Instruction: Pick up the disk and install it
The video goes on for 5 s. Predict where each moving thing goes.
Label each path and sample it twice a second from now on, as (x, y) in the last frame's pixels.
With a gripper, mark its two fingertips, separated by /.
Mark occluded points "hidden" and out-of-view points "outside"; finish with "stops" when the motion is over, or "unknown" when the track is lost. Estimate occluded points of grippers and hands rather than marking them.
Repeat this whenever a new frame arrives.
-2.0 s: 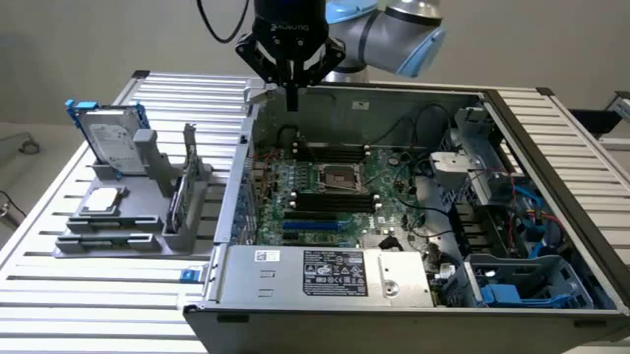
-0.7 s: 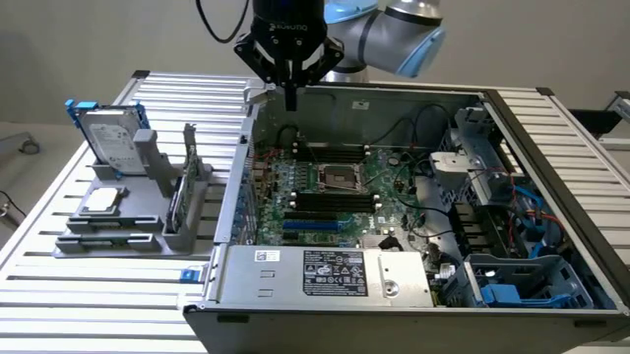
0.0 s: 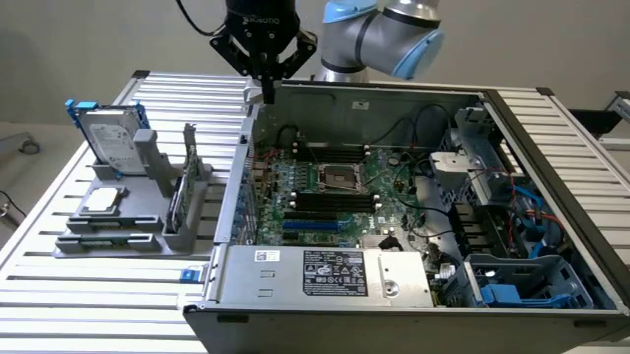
gripper: (267, 99)/(267, 99) (252, 94)/(251, 94) (237, 90)/(236, 90) (221, 88)/(221, 88) (206, 87)/(205, 87) (190, 86)/(189, 86) (174, 85)/(174, 85) (161, 83)/(160, 83) (150, 81)/(149, 81) (139, 79)/(139, 79) (129, 77)/(128, 77)

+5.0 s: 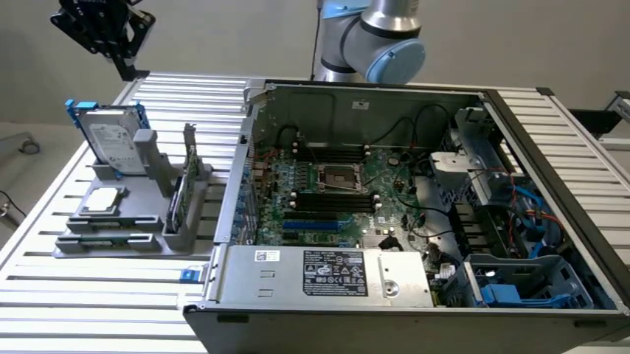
gripper: (129, 77)/(128, 77) (119, 76)/(119, 76) (110, 74)/(109, 74) (103, 73)/(102, 73) (96, 71)/(96, 71) (89, 69)/(89, 69) (87, 69)/(87, 69) (87, 69)/(87, 69) (87, 69)/(87, 69) (81, 70)/(81, 70) (81, 71)/(81, 71)

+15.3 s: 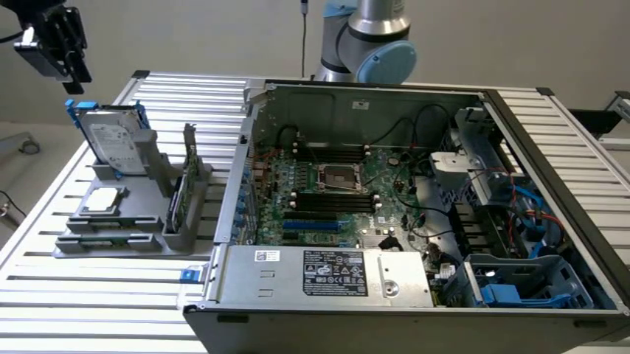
gripper: (84, 82)/(77, 93) (87, 85)/(78, 99) (89, 87)/(78, 105) (91, 92)/(81, 110) (93, 97)/(83, 115) (96, 101)/(85, 119) (98, 106)/(88, 124) (100, 110)/(90, 128) (102, 113)/(93, 131) stops

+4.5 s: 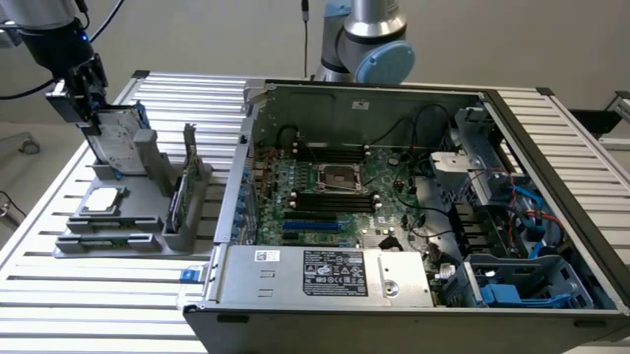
hard disk in blue caddy: (114, 139) (115, 136) (116, 134) (117, 133) (117, 133) (117, 133) (117, 133) (117, 132) (116, 130) (114, 128) (113, 126)

